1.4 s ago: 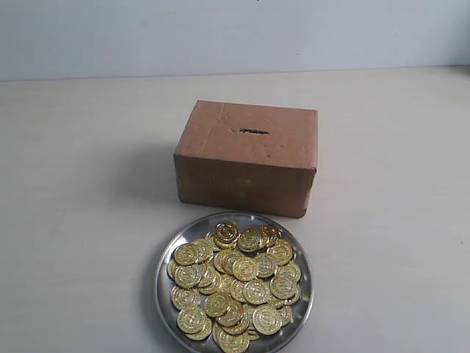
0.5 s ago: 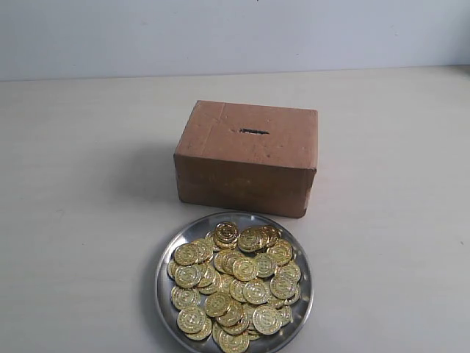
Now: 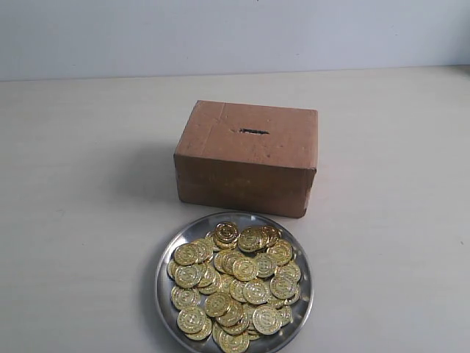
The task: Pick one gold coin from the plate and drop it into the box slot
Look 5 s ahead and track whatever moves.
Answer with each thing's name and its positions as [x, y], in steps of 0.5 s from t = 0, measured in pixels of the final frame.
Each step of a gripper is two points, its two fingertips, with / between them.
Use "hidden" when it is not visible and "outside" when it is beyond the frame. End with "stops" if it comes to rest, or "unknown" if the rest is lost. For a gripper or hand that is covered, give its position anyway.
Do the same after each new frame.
left gripper: outside outside outside [78, 270]/[78, 262] [85, 263]/[85, 255] [79, 259]/[79, 252] [62, 263]/[62, 255] [53, 265]/[53, 257] [52, 263]/[52, 256] [50, 263]/[51, 255] [47, 260]/[47, 252]
right gripper: outside outside outside [314, 210]/[310, 196] [223, 224]/[226, 211] [150, 251]/[164, 232] [166, 288]/[199, 249] [167, 293]/[199, 253] [163, 295]/[196, 254] [156, 292]/[191, 251] [157, 287]/[191, 248]

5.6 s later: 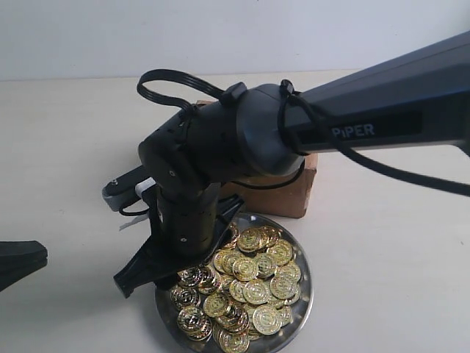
left gripper: [46, 260]/[46, 252] [46, 260]/[46, 252] [48, 263]/[48, 255] [50, 268]/[51, 259] [51, 268]/[51, 260] [52, 270]/[52, 261] [57, 304]/[58, 293] [62, 333]/[79, 270] [76, 350]/[103, 291] [96, 348]/[112, 300] [117, 344]/[121, 307]
right gripper: [164, 285]/[196, 246] [167, 288]/[198, 248] [168, 288]/[197, 250] [172, 284]/[189, 258] [175, 284]/[186, 262] [179, 285]/[189, 267] [187, 290]/[200, 274] [176, 316]/[187, 302] [166, 324]/[176, 309] [167, 327]/[178, 312] [169, 331]/[180, 316]

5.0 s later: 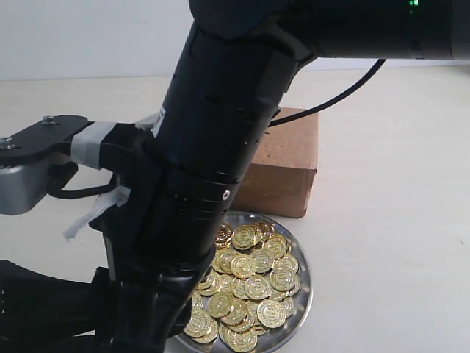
gold coin: hidden hidden hidden [181, 221] [234, 153] [271, 99] [256, 121] [250, 126] [250, 128] hidden hidden
left gripper: [117, 344]/[121, 307] [123, 340]/[124, 315] [127, 336]/[128, 323] [158, 258]/[159, 249] [226, 153]/[228, 146] [263, 101]/[265, 96] [250, 122]/[252, 118] [243, 127]/[246, 123] [243, 128]/[246, 124] [233, 119]/[243, 107] [195, 40]/[211, 34]
right gripper: [169, 331]/[180, 316] [168, 330]/[180, 315] [168, 330]/[180, 313] [253, 254]/[275, 190] outside outside outside outside outside outside [358, 112]/[364, 79]

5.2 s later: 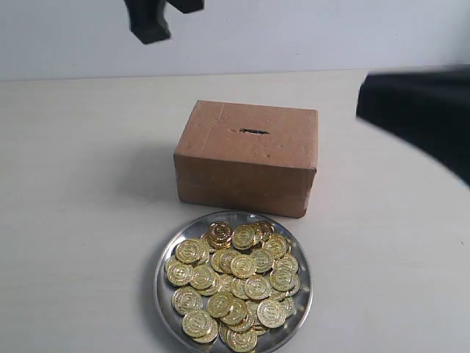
left gripper: [180, 9]/[198, 4] outside [29, 221]/[24, 206] [33, 235]/[28, 220] [36, 249]/[32, 235] [39, 260]/[34, 246] outside outside outside outside outside
right gripper: [358, 112]/[364, 79] [356, 111]/[362, 84] [322, 194]/[322, 179] [340, 221]/[341, 206] [358, 249]/[359, 234] [379, 261]/[382, 246] [405, 224]/[413, 207] outside outside outside outside

